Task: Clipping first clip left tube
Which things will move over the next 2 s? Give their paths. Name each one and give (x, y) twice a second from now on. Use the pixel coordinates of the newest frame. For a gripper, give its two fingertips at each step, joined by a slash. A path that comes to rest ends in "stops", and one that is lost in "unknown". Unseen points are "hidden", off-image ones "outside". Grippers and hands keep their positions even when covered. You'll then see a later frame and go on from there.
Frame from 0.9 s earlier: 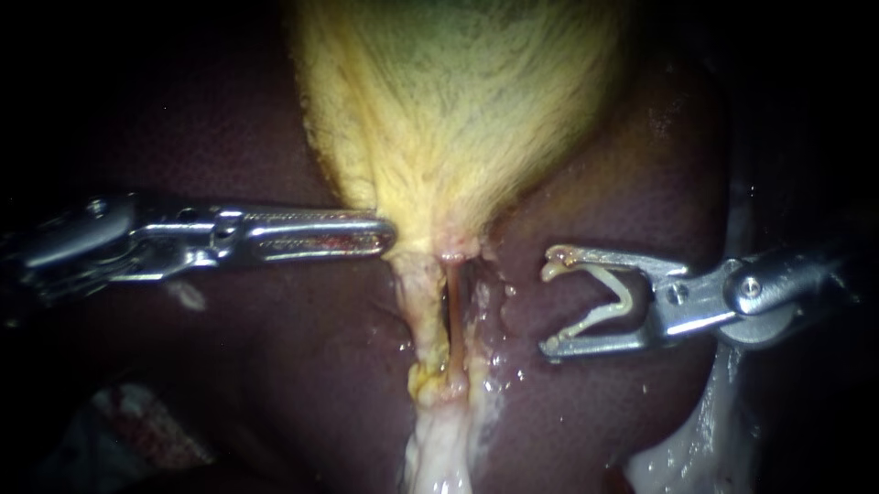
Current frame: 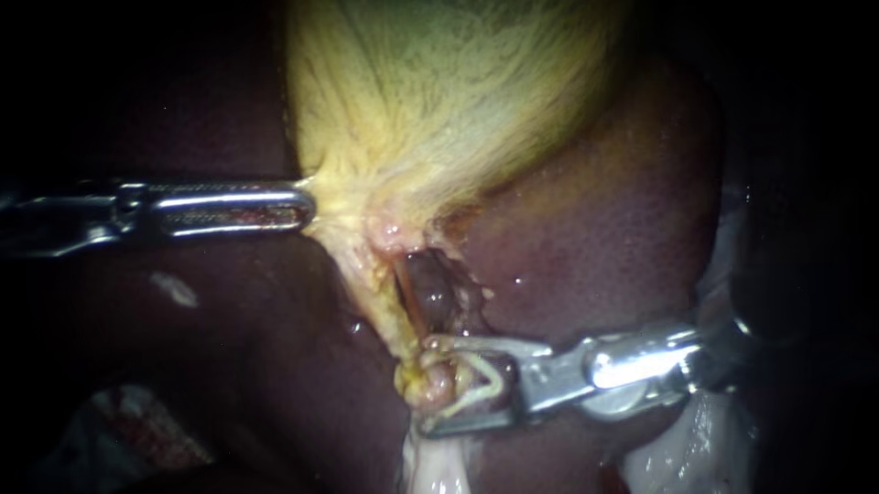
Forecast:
white surgical clip: (463, 383) (433, 366) (457, 333) (419, 342) (409, 380)
left gripper: (315, 202)/(313, 215) (313, 210)/(312, 222) (313, 214)/(312, 226) (321, 215)/(320, 229) (324, 218)/(321, 231)
right gripper: (424, 340)/(419, 429) (404, 327)/(390, 409) (422, 296)/(418, 377) (393, 302)/(382, 384) (382, 343)/(374, 421)

